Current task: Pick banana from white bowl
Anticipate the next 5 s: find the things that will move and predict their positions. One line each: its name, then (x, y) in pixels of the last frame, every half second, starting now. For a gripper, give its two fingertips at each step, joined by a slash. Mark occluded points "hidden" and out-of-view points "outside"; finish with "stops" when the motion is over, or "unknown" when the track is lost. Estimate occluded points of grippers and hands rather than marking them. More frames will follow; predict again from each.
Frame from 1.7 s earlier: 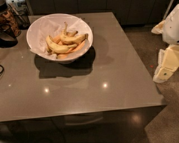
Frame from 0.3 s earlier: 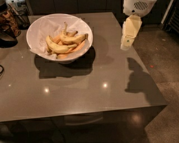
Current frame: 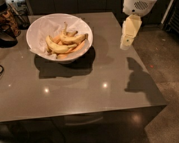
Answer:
robot gripper: (124, 48)/(125, 24) (116, 47)/(115, 23) (109, 45)/(109, 21) (102, 43)/(102, 20) (94, 40)/(93, 18) (89, 39)/(88, 18) (84, 38)/(84, 18) (81, 37)/(81, 19) (80, 36)/(79, 22) (78, 37)/(79, 24) (77, 37)/(77, 25)

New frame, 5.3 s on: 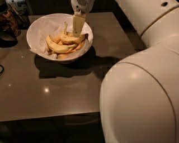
robot gripper: (76, 37)/(76, 26) (74, 38)/(75, 27) (74, 38)/(74, 28) (73, 39)/(74, 28) (74, 41)/(74, 30) (73, 43)/(74, 32) (73, 44)/(74, 33) (75, 43)/(75, 35) (75, 42)/(75, 36) (75, 42)/(75, 35) (75, 40)/(75, 33)

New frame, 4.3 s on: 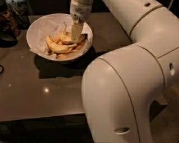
yellow banana with long stem: (71, 37) (72, 36) (73, 34) (73, 33) (73, 32) (72, 32) (70, 31) (68, 30) (68, 31) (69, 37) (67, 41)
robot gripper: (74, 43)/(75, 36) (75, 41)/(75, 34) (76, 38)/(76, 32) (76, 36)/(76, 30) (77, 35)/(75, 29) (76, 35)/(75, 28) (74, 34)/(72, 27) (72, 33)/(70, 26) (71, 34)/(69, 27) (71, 43)/(69, 35) (69, 47)/(68, 39)

